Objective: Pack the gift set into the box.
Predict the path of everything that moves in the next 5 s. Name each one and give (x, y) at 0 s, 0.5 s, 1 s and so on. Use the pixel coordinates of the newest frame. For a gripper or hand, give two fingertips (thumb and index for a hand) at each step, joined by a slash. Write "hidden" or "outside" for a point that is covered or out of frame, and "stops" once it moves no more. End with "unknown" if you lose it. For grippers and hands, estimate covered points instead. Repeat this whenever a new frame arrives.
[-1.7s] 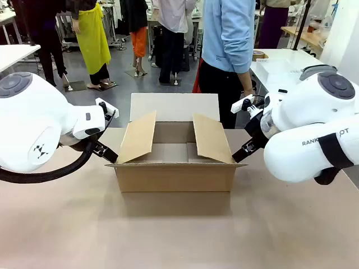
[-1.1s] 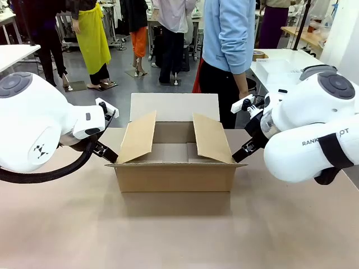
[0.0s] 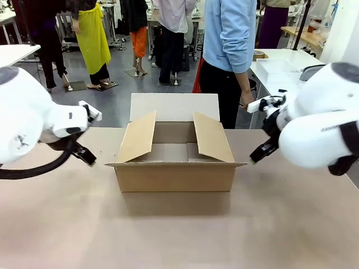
hand on the left: (254, 104)/(248, 109) (253, 104)/(248, 109) (252, 104)/(248, 109) (250, 105)/(245, 110) (249, 105)/(244, 110) (249, 105)/(244, 109) (249, 104)/(245, 109) outside (243, 101)/(238, 106) stops
hand on the right: outside outside outside (296, 55)/(302, 57) (288, 56)/(294, 58) (274, 58)/(281, 60) (264, 59)/(270, 62) outside outside outside outside
robot's left gripper: (92, 165)/(74, 151) (34, 125)/(24, 127) outside outside outside (91, 118)/(70, 113) (106, 127)/(84, 120) (158, 124)/(128, 128) (165, 123)/(135, 127) (165, 127)/(137, 128) (161, 136)/(134, 134)
robot's right gripper: (272, 149)/(252, 161) (325, 132)/(309, 123) outside outside (350, 111)/(347, 86) (241, 102)/(234, 102) (230, 112)/(226, 120) (193, 116)/(201, 135) (207, 113)/(214, 129) stops

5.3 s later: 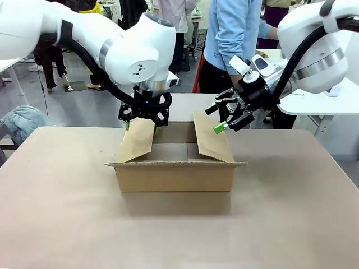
white digital clock: (330, 87) (330, 87) (330, 87) (330, 87) (330, 87) (331, 69) hidden hidden hidden hidden hidden
hand on the left: (243, 103)/(238, 108) (243, 103)/(238, 108) (243, 103)/(238, 108) (240, 103)/(235, 108) (237, 104)/(232, 109) (249, 110)/(245, 117) (249, 109)/(244, 115) (249, 108)/(244, 113) (249, 107)/(244, 112) (246, 106)/(242, 112) (241, 106)/(237, 112)
hand on the right: outside (271, 63)/(278, 63) (270, 63)/(278, 63) outside outside (321, 71)/(329, 73) outside outside outside outside (291, 93)/(299, 95)
robot's left gripper: (155, 132)/(129, 128) (129, 123)/(101, 116) (103, 117)/(75, 115) (91, 134)/(72, 138) (88, 143)/(73, 149) (88, 139)/(71, 145) stops
robot's right gripper: (206, 114)/(214, 130) (206, 114)/(214, 130) (206, 114)/(214, 130) (206, 114)/(214, 130) (207, 114)/(215, 130) (226, 116)/(222, 126) (230, 115)/(219, 122) (230, 115)/(219, 122) (228, 115)/(215, 120) (209, 121)/(185, 125) (212, 132)/(186, 137)

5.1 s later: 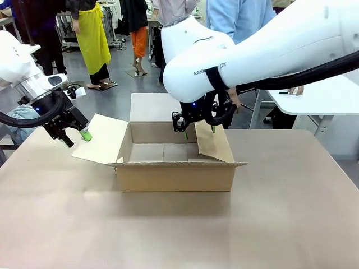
white plastic basket: hidden (278, 71) (277, 71) (272, 73) hidden (264, 71) (250, 80) (241, 88) (227, 84) (206, 74) (181, 94)
grey zippered pencil case: hidden hidden (275, 66) hidden hidden (263, 64) (248, 73) (240, 82) (227, 78) (209, 68) (186, 88)
white digital clock: hidden hidden hidden hidden hidden hidden (257, 77) (250, 86) (236, 84) (218, 76) (194, 98)
hand on the left: (240, 106)/(236, 112) (243, 109)/(238, 115) (250, 104)/(246, 109) (262, 86)/(263, 92) (268, 72)/(269, 78) (259, 70)/(262, 76) (233, 75)/(236, 84) (219, 82)/(221, 91) (201, 75)/(200, 83) (176, 59)/(171, 66) (144, 77)/(136, 82)
hand on the right: (291, 93)/(299, 95) outside (286, 71)/(291, 72) outside outside (260, 53)/(266, 57) (261, 62)/(266, 66) (258, 72)/(264, 75) (251, 68)/(257, 74) (240, 58)/(245, 67) (222, 75)/(228, 89)
robot's right gripper: (214, 131)/(189, 137) (230, 117)/(204, 123) (259, 110)/(232, 113) (266, 130)/(244, 128) (264, 135)/(243, 132) stops

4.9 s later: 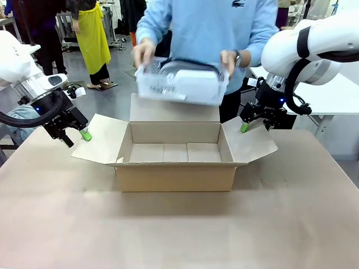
white plastic basket: (182, 82) (174, 143) (174, 151) (174, 151) (174, 151) (174, 151) (174, 151) (174, 151) (174, 151) (174, 151) hidden
grey zippered pencil case: (188, 75) (178, 140) (179, 150) (179, 150) (179, 150) (179, 150) (179, 150) (179, 150) (179, 150) (179, 150) hidden
white digital clock: (196, 85) (188, 150) (188, 158) (188, 158) (188, 158) (188, 158) (188, 158) (188, 158) (188, 158) (188, 158) hidden
hand on the left: (147, 63)/(139, 68) (134, 132)/(126, 141) (150, 117)/(137, 130) outside outside outside outside outside outside (117, 137)/(122, 158) (151, 150)/(144, 177)
hand on the right: (224, 62)/(229, 77) (215, 125)/(221, 140) (212, 109)/(222, 130) (216, 112)/(221, 125) (219, 116)/(222, 123) (222, 121)/(224, 127) (223, 123)/(227, 129) (220, 125)/(229, 133) (217, 127)/(231, 137) (210, 128)/(228, 138) (189, 127)/(204, 130)
robot's left gripper: (88, 140)/(72, 146) (88, 140)/(72, 146) (88, 140)/(72, 146) (76, 128)/(65, 139) outside/(6, 114) outside/(13, 122) stops
robot's right gripper: (264, 133)/(243, 131) (264, 133)/(243, 131) (264, 133)/(243, 131) (267, 126)/(248, 119) (315, 103)/(319, 76) (320, 104)/(328, 76) stops

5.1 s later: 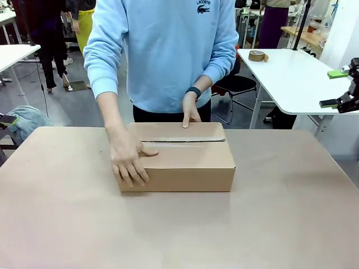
brown cardboard box: (176, 157) (185, 166) (175, 165) stops
hand on the left: (158, 152)/(148, 180) (155, 137)/(139, 157) (158, 132)/(137, 144) (158, 132)/(136, 144) (158, 132)/(136, 144) (159, 132)/(136, 144) (159, 132)/(136, 144) (159, 133)/(137, 144) (159, 133)/(137, 144) (159, 129)/(139, 139) (159, 116)/(147, 123)
hand on the right: (185, 127)/(199, 129) (209, 148)/(224, 154) (203, 151)/(219, 166) (199, 132)/(214, 147) (199, 129)/(213, 143) (199, 129)/(214, 142) (199, 129)/(214, 142) (199, 129)/(214, 142) (200, 129)/(214, 142) (200, 126)/(212, 138) (207, 112)/(210, 118)
robot's left gripper: outside/(14, 120) outside/(14, 120) outside/(14, 120) outside/(23, 126) (99, 152)/(118, 147) (110, 163)/(128, 149) (140, 150)/(149, 132) (151, 164)/(159, 143) (148, 157)/(154, 140) (152, 161)/(156, 143) (152, 160)/(157, 142)
robot's right gripper: (320, 104)/(327, 76) (320, 104)/(327, 76) (320, 104)/(327, 76) (312, 103)/(318, 76) (223, 101)/(224, 96) (212, 112)/(214, 119) (196, 119)/(201, 134) (187, 135)/(190, 151) (191, 138)/(193, 154) (201, 138)/(203, 152) (201, 137)/(203, 151)

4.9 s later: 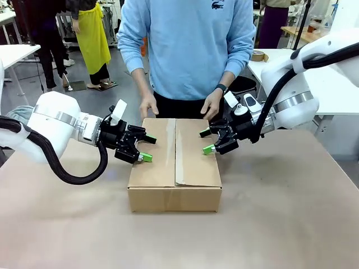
brown tape roll: (257, 55) (257, 55) (257, 55) (257, 54) (245, 64) (199, 78) (188, 78) (182, 90) (180, 102) (178, 109) (177, 111)
hand on the left: (157, 113)/(144, 121) (165, 127)/(159, 132) (204, 113)/(199, 118) (229, 92)/(223, 97) (246, 64)/(244, 77) (196, 76)/(192, 82) (181, 81)/(172, 86) (176, 144)/(169, 150) (177, 192)/(171, 200) (177, 204)/(168, 216) (195, 206)/(178, 204)
hand on the right: (203, 113)/(205, 119) (227, 109)/(231, 115) (240, 69)/(248, 70) (252, 54)/(264, 50) (240, 59)/(250, 56) (195, 64)/(205, 79) (189, 63)/(195, 77) (182, 76)/(189, 90) (178, 90)/(186, 104) (176, 98)/(184, 112) (176, 100)/(184, 114)

